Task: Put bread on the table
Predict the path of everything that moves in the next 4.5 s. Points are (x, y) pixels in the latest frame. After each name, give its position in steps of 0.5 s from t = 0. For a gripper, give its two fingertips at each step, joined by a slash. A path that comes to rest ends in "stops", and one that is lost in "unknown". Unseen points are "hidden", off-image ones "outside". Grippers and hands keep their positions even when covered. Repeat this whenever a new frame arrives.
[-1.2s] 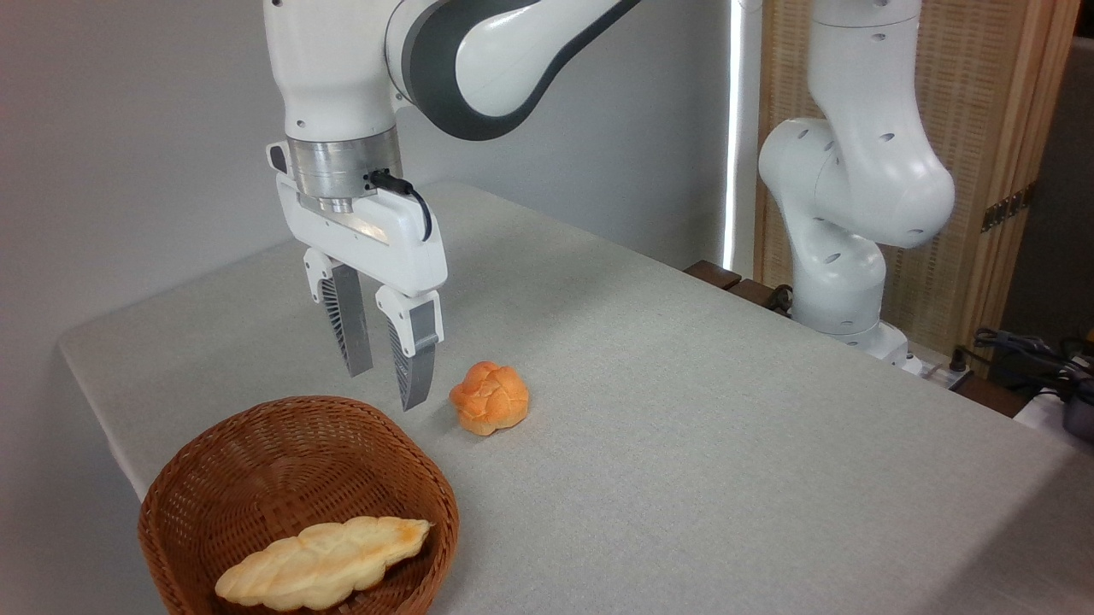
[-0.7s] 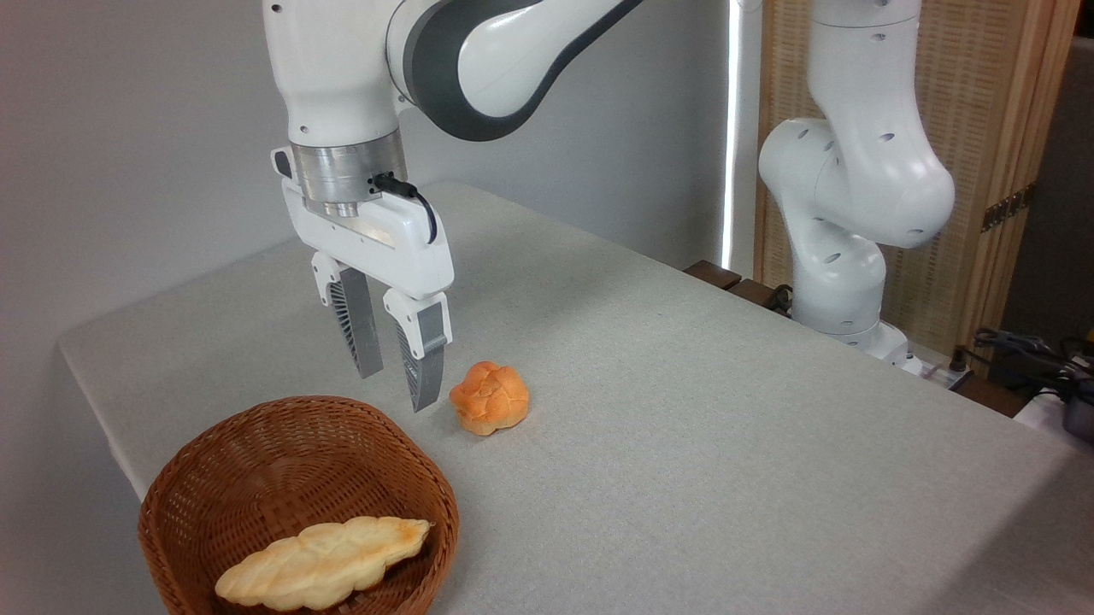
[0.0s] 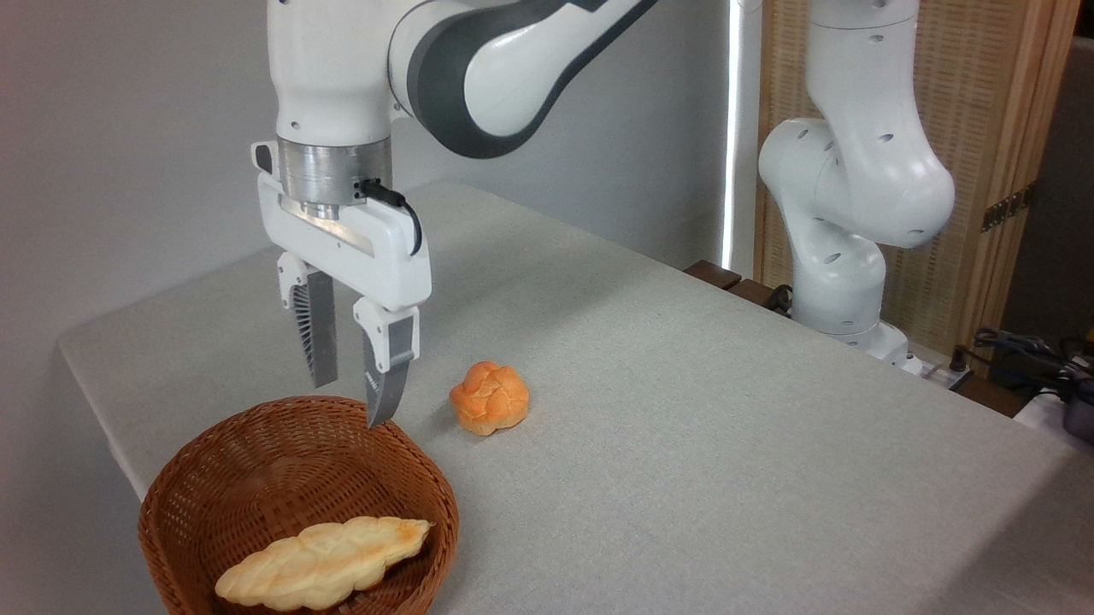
long pale bread loaf: (323, 562) (321, 556) (320, 551) (318, 545) (317, 541) (315, 536) (279, 484) (374, 384) (492, 436) (527, 482)
robot gripper: (325, 383)/(380, 425) (325, 434)/(374, 482) (325, 486)/(368, 538) (325, 538)/(362, 595) (323, 532)/(354, 582) (321, 526)/(344, 567) (287, 474)/(306, 510) (380, 375)/(407, 400) (484, 367)/(511, 384) (462, 363)/(513, 394)

